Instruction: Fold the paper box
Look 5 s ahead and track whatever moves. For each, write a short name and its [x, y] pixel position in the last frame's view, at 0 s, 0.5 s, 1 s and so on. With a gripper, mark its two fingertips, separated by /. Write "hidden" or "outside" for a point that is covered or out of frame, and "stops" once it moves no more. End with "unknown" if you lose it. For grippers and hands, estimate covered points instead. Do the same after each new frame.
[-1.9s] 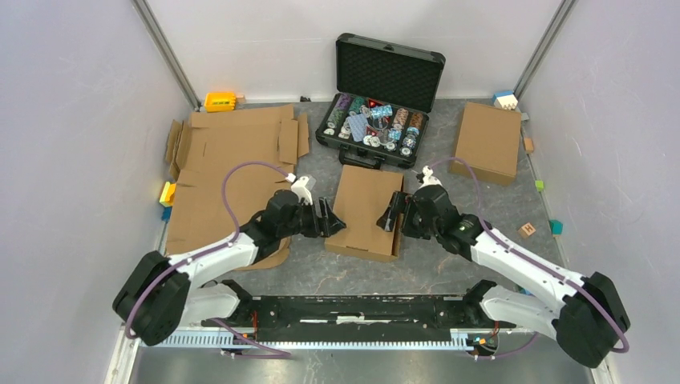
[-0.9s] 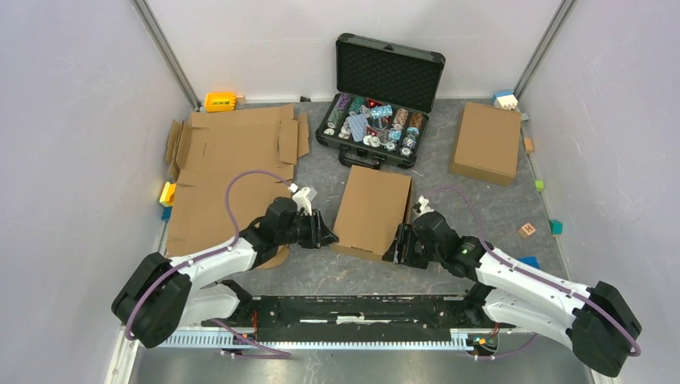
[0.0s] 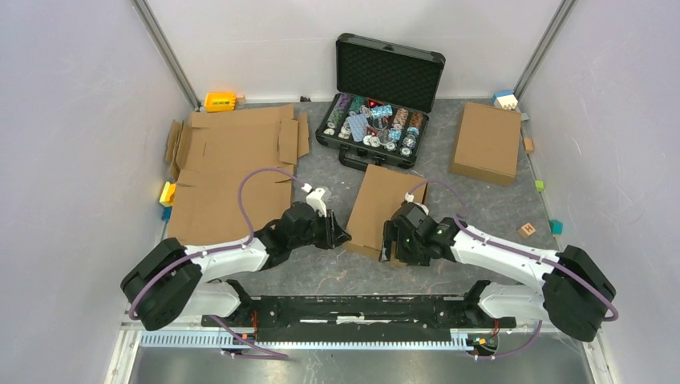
folded brown cardboard box: [385, 214] [387, 213] [373, 211] stops
robot's left gripper: [347, 237]/[351, 238] [351, 240]/[355, 240] [343, 245]/[352, 246] [341, 247]/[348, 248] [342, 252]/[342, 252] [344, 255]/[344, 255] [350, 259]/[350, 259] [348, 259]/[348, 259] [343, 248]/[343, 248] stops
robot's right gripper: [380, 259]/[405, 262] [382, 258]/[411, 258] [390, 235]/[416, 231] [416, 226]/[437, 221] [437, 235]/[437, 235] [409, 243]/[409, 243] [413, 239]/[413, 239] [411, 240]/[411, 240] [429, 240]/[429, 240] [413, 238]/[413, 238] [426, 234]/[426, 234]

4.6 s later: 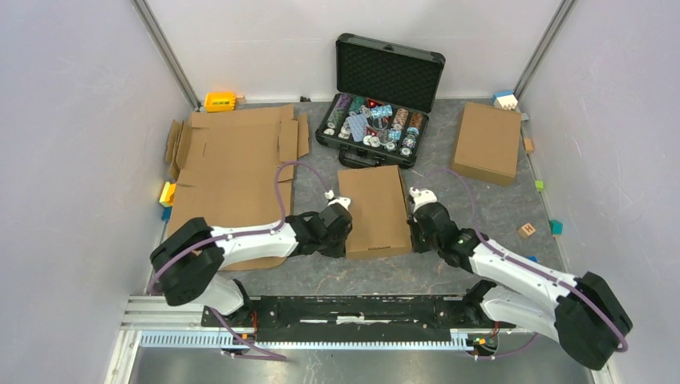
robot's left gripper: [345, 252]/[345, 252] [343, 241]/[343, 241] [345, 245]/[345, 245] [346, 250]/[346, 250] [350, 245]/[350, 245] [341, 250]/[341, 250] [333, 233]/[333, 233] [332, 199]/[332, 199] [334, 204]/[334, 204] [327, 210]/[332, 210] [331, 217]/[345, 216]
robot's right gripper: [410, 239]/[410, 239] [436, 233]/[436, 233] [426, 238]/[426, 238] [418, 239]/[418, 239] [438, 243]/[438, 243] [410, 245]/[410, 245] [436, 227]/[436, 227] [432, 185]/[432, 185] [397, 189]/[397, 189] [418, 206]/[426, 205] [402, 219]/[426, 214]

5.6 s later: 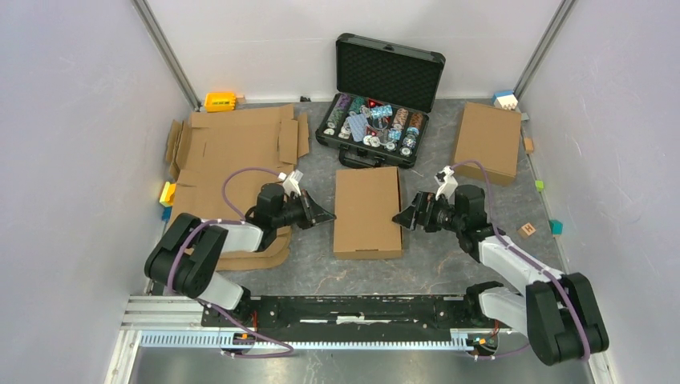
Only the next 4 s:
folded brown cardboard box: [368, 213] [368, 213] [366, 210] [376, 182] [415, 126] [474, 111] [516, 107] [501, 121] [494, 125]
robot's left gripper: [334, 217]/[334, 217] [334, 217]/[334, 217] [332, 217]/[332, 217] [325, 223]/[329, 221] [317, 213]/[322, 214] [319, 220]/[324, 222] stops
robot's right gripper: [393, 218]/[411, 218] [390, 222]/[406, 227] [385, 223]/[397, 229] [383, 206]/[393, 207] [428, 148]/[449, 140] [479, 146]/[497, 133] [496, 132]/[509, 119] [481, 131]/[496, 111] [417, 146]/[441, 127]

